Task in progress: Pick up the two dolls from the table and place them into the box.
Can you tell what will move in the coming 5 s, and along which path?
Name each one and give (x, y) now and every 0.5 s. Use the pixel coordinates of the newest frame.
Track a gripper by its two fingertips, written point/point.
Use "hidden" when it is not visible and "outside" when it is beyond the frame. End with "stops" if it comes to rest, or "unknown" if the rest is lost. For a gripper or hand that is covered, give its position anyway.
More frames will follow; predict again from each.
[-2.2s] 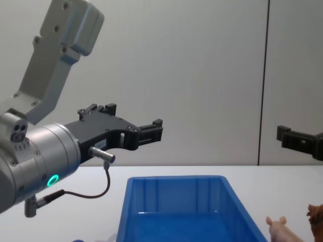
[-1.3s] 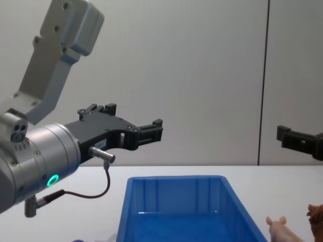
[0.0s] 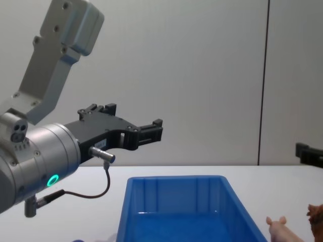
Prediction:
brown toy lion: (322, 234) (322, 234) (322, 234) (322, 234) (320, 217) (311, 195) (267, 165) (214, 173) (187, 204) (159, 234) (159, 234)
robot's right gripper: (300, 146)/outside (309, 179)/outside (314, 210)/outside (320, 236)/outside outside (314, 204)/outside (266, 171)/(279, 167) (209, 177)/(224, 172) (192, 183)/(225, 172) (220, 177)/(259, 164) (258, 189)/(300, 173)

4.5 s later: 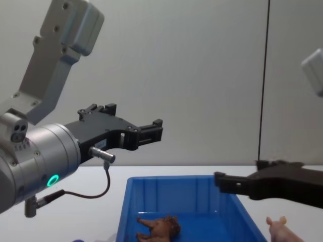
pink toy pig: (287, 239) (287, 239) (287, 239) (287, 239) (287, 237) (286, 223) (271, 198) (231, 193) (205, 229) (202, 241) (202, 241)
robot's right gripper: (220, 177)/(259, 164) (258, 189)/(300, 173) (279, 211)/outside (279, 236)/(322, 219) outside/(310, 238) outside/(306, 237) (273, 202)/(289, 197) (229, 171)/(244, 166) (202, 170)/(233, 163) (224, 161)/(265, 154) (256, 153)/(300, 147)

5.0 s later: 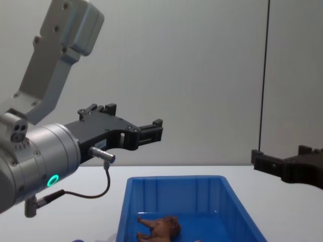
blue rounded toy: (78, 241) (78, 241) (78, 241) (78, 241) (78, 241) hidden (78, 241) (76, 241) (84, 223) (100, 190) (148, 158)
robot's left gripper: (114, 109)/(158, 124) (111, 111)/(155, 126) (82, 136)/(127, 147) (53, 174)/(100, 182) (43, 204)/(90, 211) (47, 224)/(93, 232) (55, 240)/outside outside (79, 229)/(91, 231) (100, 179)/(108, 181) (147, 144)/(156, 147)
robot's right gripper: (256, 153)/(300, 147) (265, 151)/(310, 145) (269, 150)/(314, 145) stops

